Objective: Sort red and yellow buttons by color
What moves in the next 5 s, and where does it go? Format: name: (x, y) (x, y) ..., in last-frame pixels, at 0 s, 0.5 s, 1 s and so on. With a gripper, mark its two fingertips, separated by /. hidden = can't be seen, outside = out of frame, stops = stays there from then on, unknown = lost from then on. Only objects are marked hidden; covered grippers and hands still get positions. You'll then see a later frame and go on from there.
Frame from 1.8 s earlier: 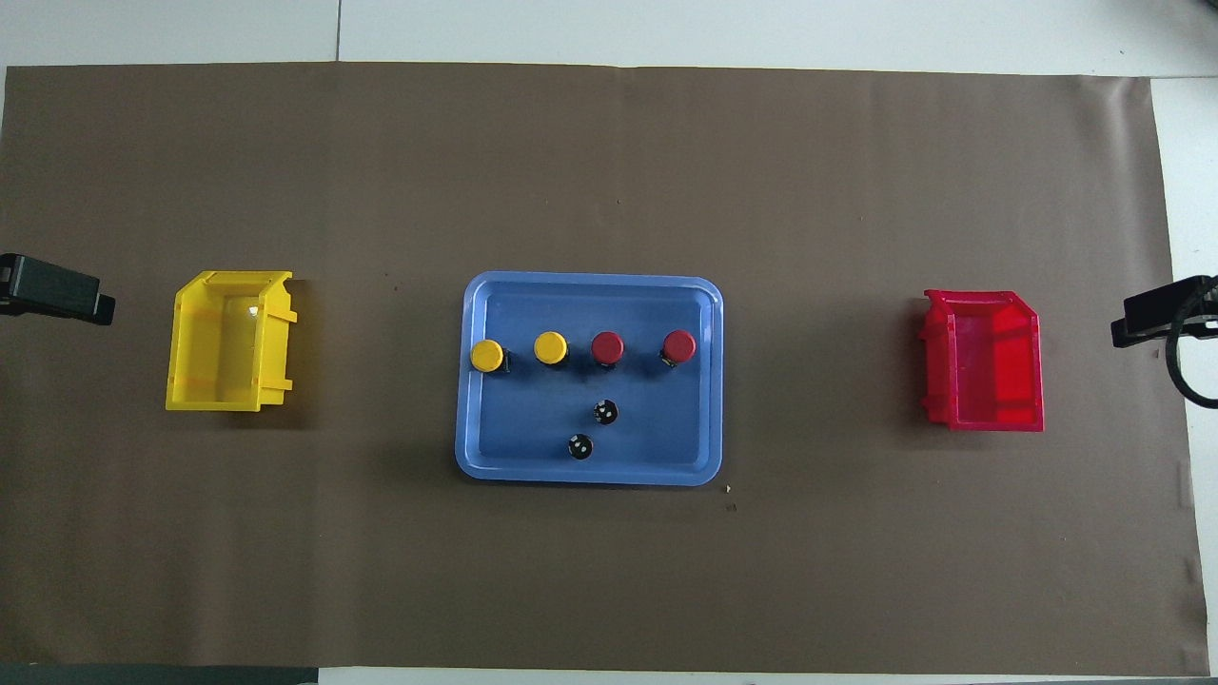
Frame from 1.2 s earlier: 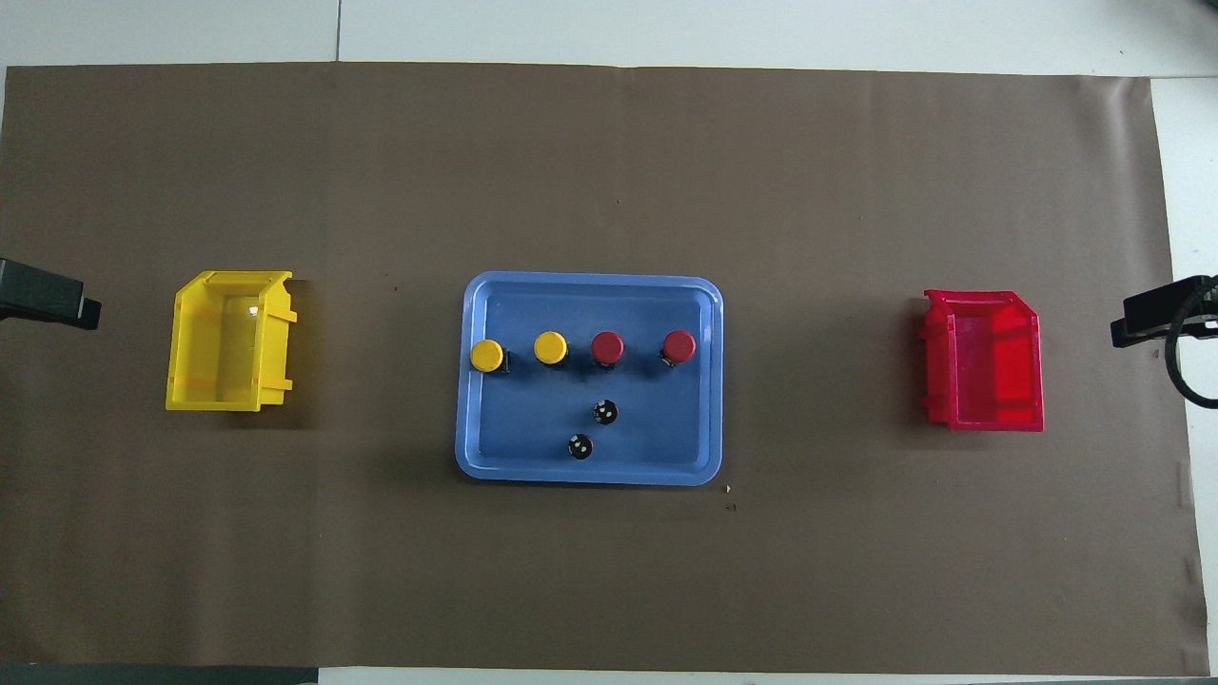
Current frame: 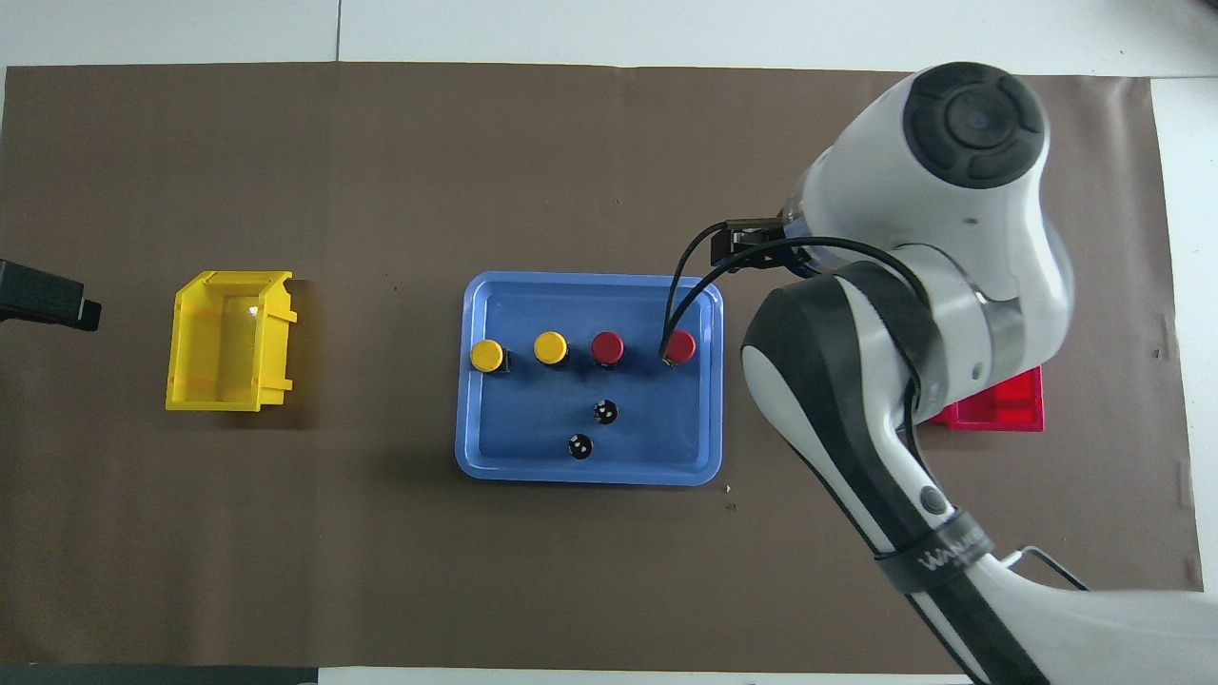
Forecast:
red button: (678, 348) (678, 348) (678, 348) (678, 348) (678, 348) (678, 347) hidden (950, 280) (985, 305) (1005, 328) (1000, 347)
robot's left gripper: (89, 317)/outside (89, 318)/outside (89, 319)/outside (77, 329)/outside (81, 330)/outside (81, 333)/outside (81, 333)/outside (186, 303)/(85, 319) (478, 356)/(410, 370) (507, 348)/(452, 360) (507, 348)/(456, 359)
robot's right gripper: (805, 266)/(722, 263) (725, 301)/(654, 298) (716, 325)/(654, 323) (708, 330)/(653, 330) (698, 333)/(660, 333) (693, 335)/(663, 335) (743, 292)/(710, 290) (920, 266)/(885, 268) (1030, 276)/(997, 282) (1022, 311)/(990, 318) (1000, 343)/(971, 350)

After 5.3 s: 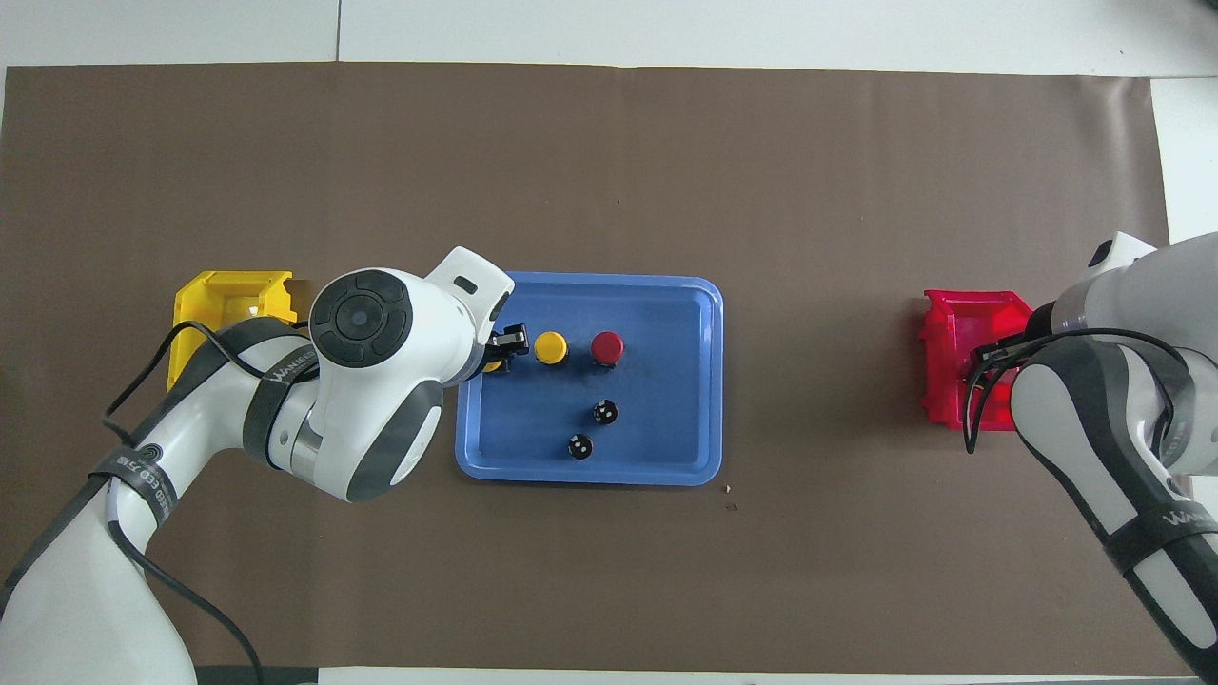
red button: (607, 348) (607, 348) (607, 348) (607, 348) (607, 348) hidden hidden hidden hidden hidden (997, 322)
yellow button: (487, 356) (482, 357) (418, 354) (227, 320) (198, 339) (211, 355) (218, 366) stops
robot's left gripper: (507, 347)/(460, 357) (500, 350)/(470, 357) (441, 336)/(406, 344) (221, 304)/(185, 307) (200, 326)/(166, 326) (214, 345)/(182, 348) (234, 358)/(203, 361) (225, 361)/(195, 365) (233, 363)/(202, 367) (233, 353)/(177, 360) (254, 316)/(180, 330)
robot's right gripper: (1009, 353)/(979, 360) (1011, 356)/(982, 363) (1027, 353)/(977, 365) (957, 283)/(879, 294) (685, 307)/(608, 305) (638, 323)/(569, 320) (636, 332)/(580, 331) (634, 344)/(585, 343) (628, 343)/(597, 342) (773, 285)/(737, 287) (1022, 302)/(986, 309)

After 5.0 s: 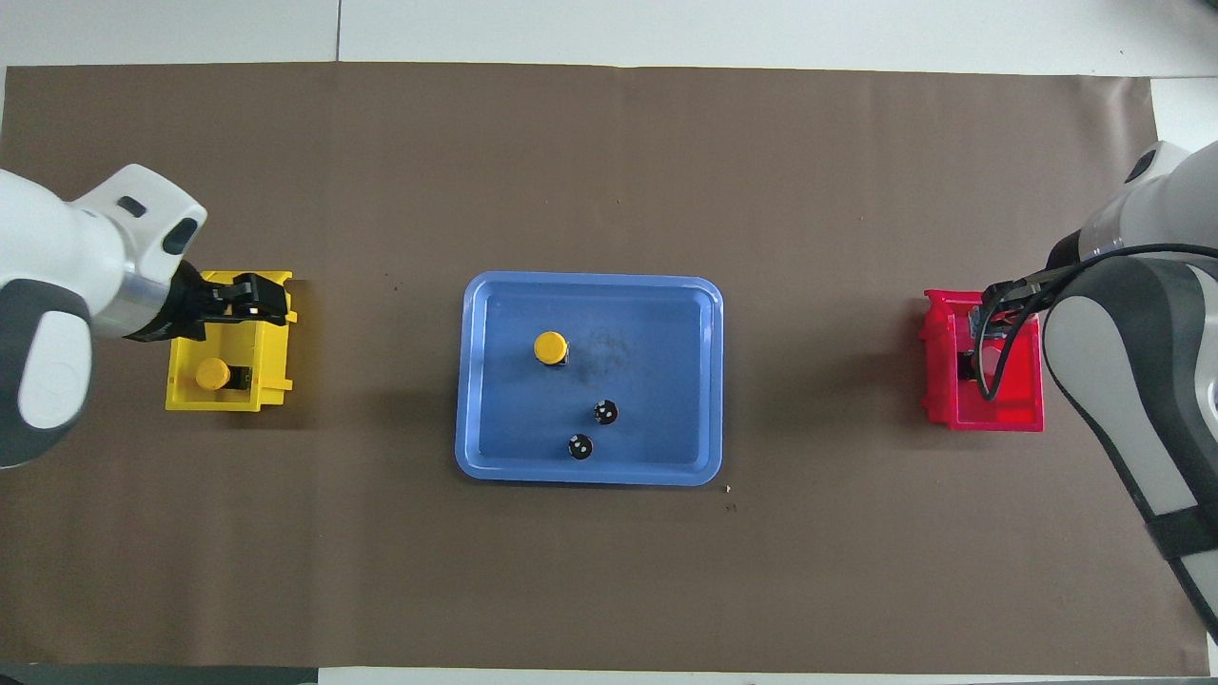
yellow button: (550, 348) (550, 348) hidden hidden hidden hidden hidden (408, 305) (239, 275) (204, 283) (218, 307)
robot's left gripper: (272, 315)/(198, 329) (536, 343)/(463, 364) (577, 345)/(509, 362) (585, 347)/(521, 363) (572, 344)/(531, 354) (567, 337)/(529, 347) (561, 335)/(532, 344) (392, 273)/(358, 280) (211, 253)/(176, 257) (215, 264)/(181, 267) (213, 295)/(180, 298)
robot's right gripper: (1025, 303)/(990, 310) (1030, 312)/(998, 320) (1017, 320)/(986, 328) (1001, 331)/(971, 339) (1001, 332)/(968, 340) (1047, 311)/(974, 330) (1109, 300)/(1017, 316) outside/(1116, 341) outside/(1127, 319) stops

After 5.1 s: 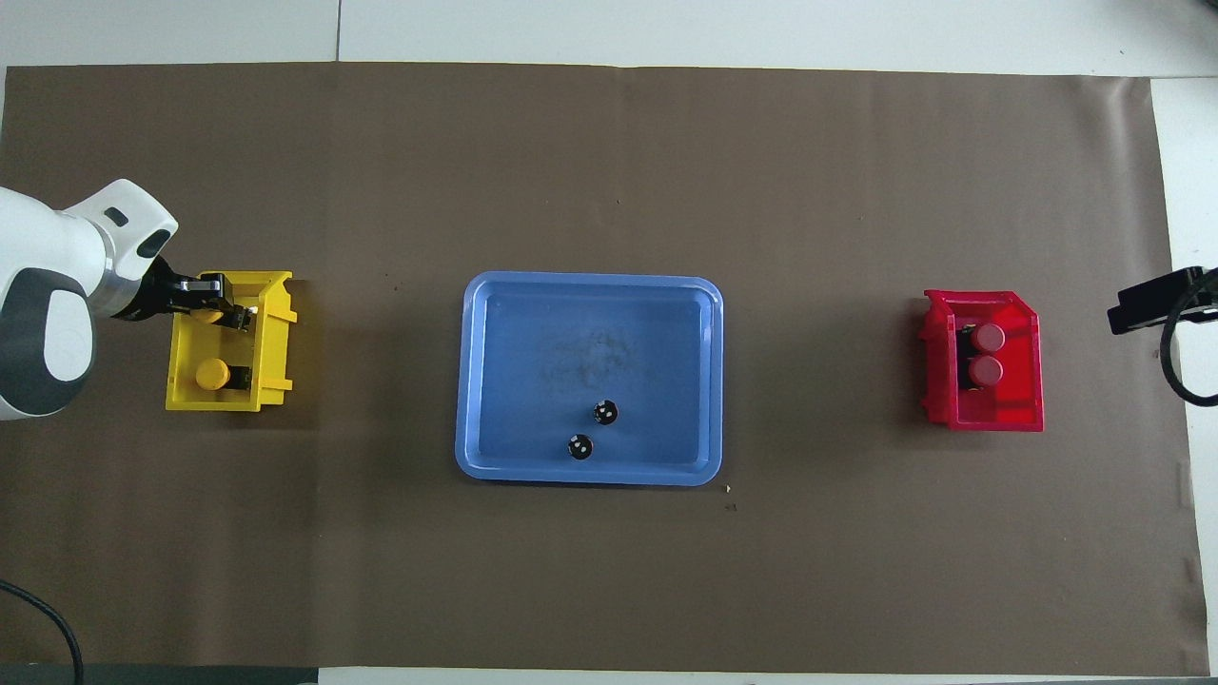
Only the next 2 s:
robot's left gripper: (223, 300)/(191, 303) (241, 311)/(207, 314) (240, 301)/(189, 305) (203, 271)/(117, 272) (148, 288)/(45, 286)

